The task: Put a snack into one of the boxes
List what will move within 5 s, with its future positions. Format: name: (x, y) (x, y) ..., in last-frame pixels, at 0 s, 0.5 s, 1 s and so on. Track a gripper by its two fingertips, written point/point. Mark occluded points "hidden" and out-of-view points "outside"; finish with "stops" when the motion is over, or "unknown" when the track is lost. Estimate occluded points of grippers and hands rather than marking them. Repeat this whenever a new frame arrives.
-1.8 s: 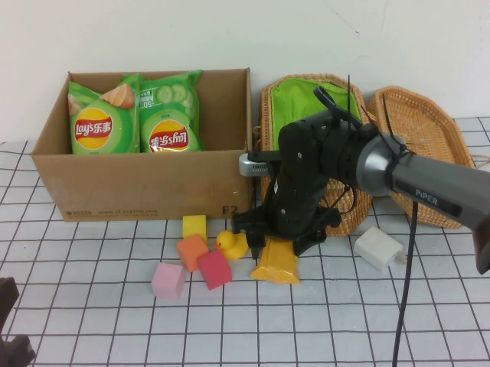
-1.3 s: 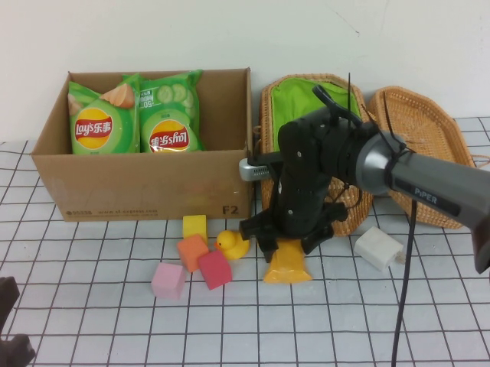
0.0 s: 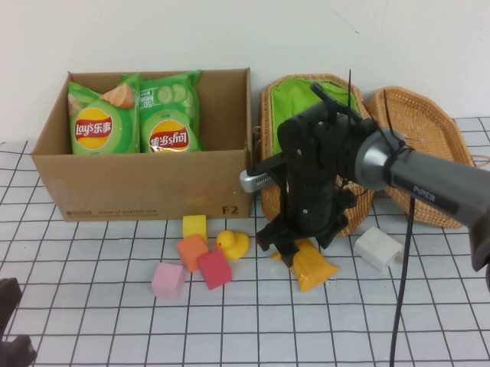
robot's right gripper: (287, 258)/(317, 242) (285, 250)/(313, 231) (263, 217)/(294, 199) (259, 228)/(290, 210) (264, 235)/(294, 217) (248, 242)/(278, 221) (291, 271)/(322, 247) (284, 258)/(314, 238) (281, 272)/(310, 251) (289, 270)/(316, 247) (283, 277)/(311, 256)

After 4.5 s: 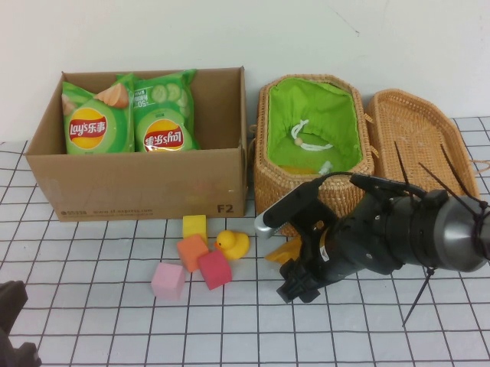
yellow snack packet: (300, 256) (297, 258) (288, 255) (266, 205) (299, 107) (306, 149) (301, 171) stops
robot's left gripper: (22, 281)/(22, 281) (23, 280)/(23, 280) (23, 280)/(23, 280) (23, 280)/(23, 280) (23, 280)/(23, 280) (23, 280)/(23, 280) (24, 278)/(24, 278) outside outside outside (24, 319)/(25, 319)
robot's right gripper: (289, 270)/(316, 247) (283, 277)/(311, 256) (287, 278)/(309, 264) (254, 218)/(278, 202) (298, 114)/(324, 101) (295, 136)/(327, 124) (310, 128)/(339, 116) (400, 76)/(400, 76) (470, 217)/(470, 217) outside outside

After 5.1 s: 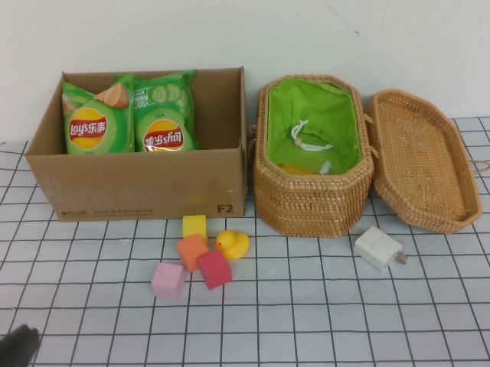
robot's left gripper: (34, 327)/(35, 327) (46, 364)/(46, 364) (2, 359)/(2, 359) outside stops

